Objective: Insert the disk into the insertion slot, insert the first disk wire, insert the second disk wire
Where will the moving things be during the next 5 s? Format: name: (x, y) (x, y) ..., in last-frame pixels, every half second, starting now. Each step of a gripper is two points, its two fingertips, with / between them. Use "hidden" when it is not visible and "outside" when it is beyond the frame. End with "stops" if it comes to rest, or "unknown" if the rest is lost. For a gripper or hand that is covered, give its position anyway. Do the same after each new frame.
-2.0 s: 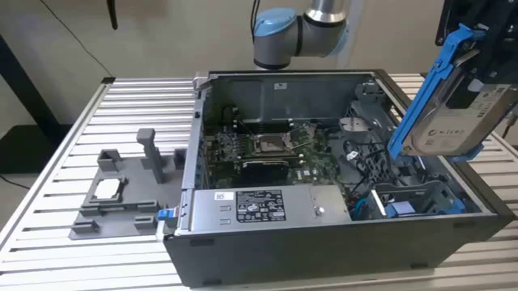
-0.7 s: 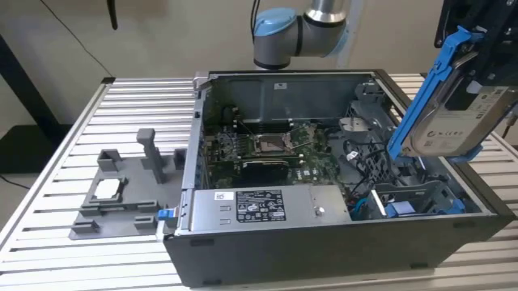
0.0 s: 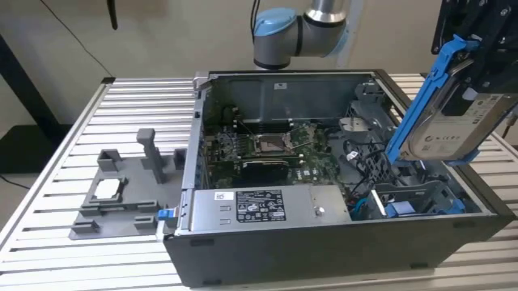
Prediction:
hard disk in blue caddy: (458, 110) (455, 117) (452, 123) (449, 128) (446, 133) (444, 137) (443, 141) (441, 145) (439, 150) (438, 153) (436, 155)
gripper: (437, 103)/(449, 114) (435, 109)/(446, 121) (433, 114)/(444, 126) (431, 119)/(441, 131) (428, 125)/(439, 137) (427, 128)/(438, 140) (426, 132)/(436, 145) (424, 137)/(434, 149) (422, 141)/(431, 153) (420, 144)/(430, 156) (419, 147)/(428, 159)

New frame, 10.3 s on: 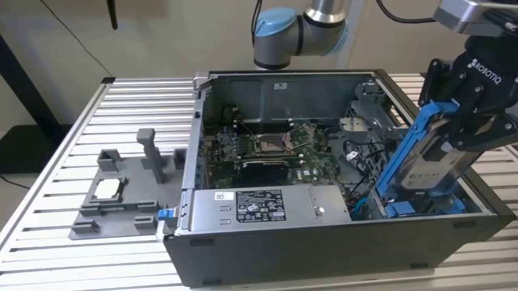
hard disk in blue caddy: (439, 154) (437, 158) (434, 161) (431, 164) (428, 167) (404, 209) (399, 217) stops
gripper: (420, 146)/(429, 158) (419, 148)/(429, 161) (417, 152)/(427, 165) (414, 155)/(423, 168) (411, 157)/(419, 169) (410, 154)/(421, 171) (412, 151)/(423, 168) (418, 148)/(429, 165) (423, 144)/(435, 161) (423, 141)/(434, 158) (421, 136)/(431, 153)

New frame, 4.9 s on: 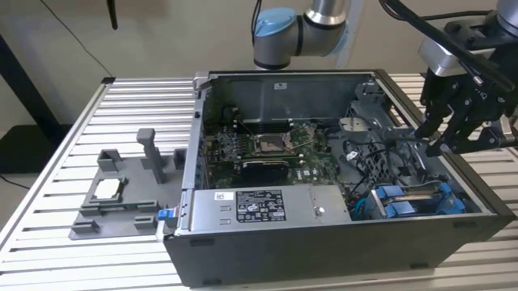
gripper: (421, 137)/(431, 154) (423, 135)/(434, 152) (426, 135)/(438, 152) (426, 135)/(438, 152) (429, 140)/(434, 147) (430, 142)/(434, 147) (431, 145)/(435, 150) (433, 147)/(437, 153) (436, 149)/(440, 154) stops

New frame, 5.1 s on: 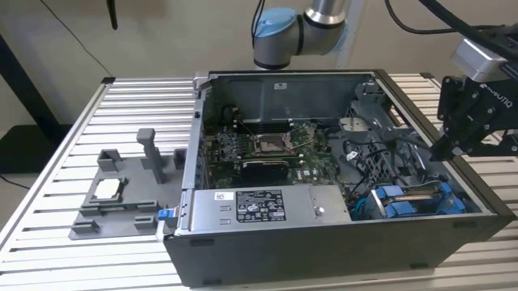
gripper: (437, 153)/(441, 158) (436, 155)/(440, 160) (436, 155)/(440, 160) (436, 156)/(440, 161) (435, 157)/(439, 162) (435, 158)/(439, 163) (435, 158)/(439, 163) (435, 158)/(438, 163) (433, 161)/(437, 166) (429, 164)/(432, 169) (425, 166)/(429, 172)

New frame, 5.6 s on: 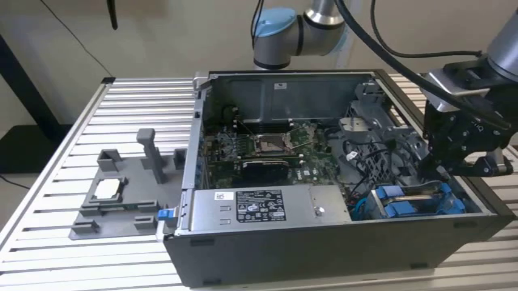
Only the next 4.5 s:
gripper: (425, 171)/(429, 176) (427, 174)/(430, 180) (426, 176)/(430, 182) (427, 178)/(430, 183) (427, 179)/(430, 184) (427, 180)/(430, 185) (427, 180)/(430, 186) (427, 181)/(430, 187) (426, 183)/(429, 189) (423, 180)/(431, 193)

